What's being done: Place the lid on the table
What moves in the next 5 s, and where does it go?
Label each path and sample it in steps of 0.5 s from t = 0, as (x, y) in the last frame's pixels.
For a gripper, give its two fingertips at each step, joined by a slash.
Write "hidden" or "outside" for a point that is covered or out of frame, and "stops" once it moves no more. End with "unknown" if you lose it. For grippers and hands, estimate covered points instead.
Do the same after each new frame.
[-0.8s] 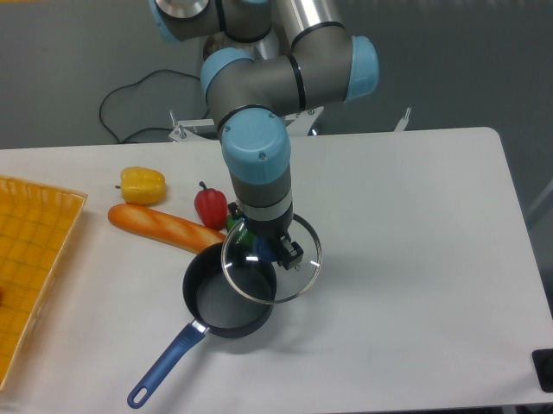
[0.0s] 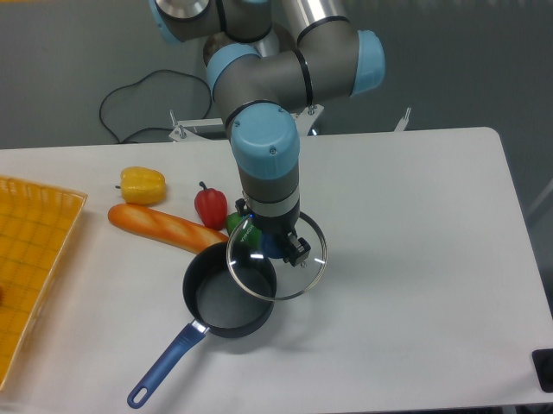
glass lid with blue knob: (276, 254) (296, 248) (319, 242) (351, 240) (364, 244) (371, 254) (373, 259) (372, 262) (370, 263) stops
gripper: (287, 257)/(271, 236) (298, 252)/(282, 231) (330, 243)/(315, 222) (366, 243)/(351, 222) (376, 247)/(361, 227) (383, 256)/(369, 236) (385, 263)/(371, 243) (384, 266)/(369, 246) (382, 267)/(368, 247) stops

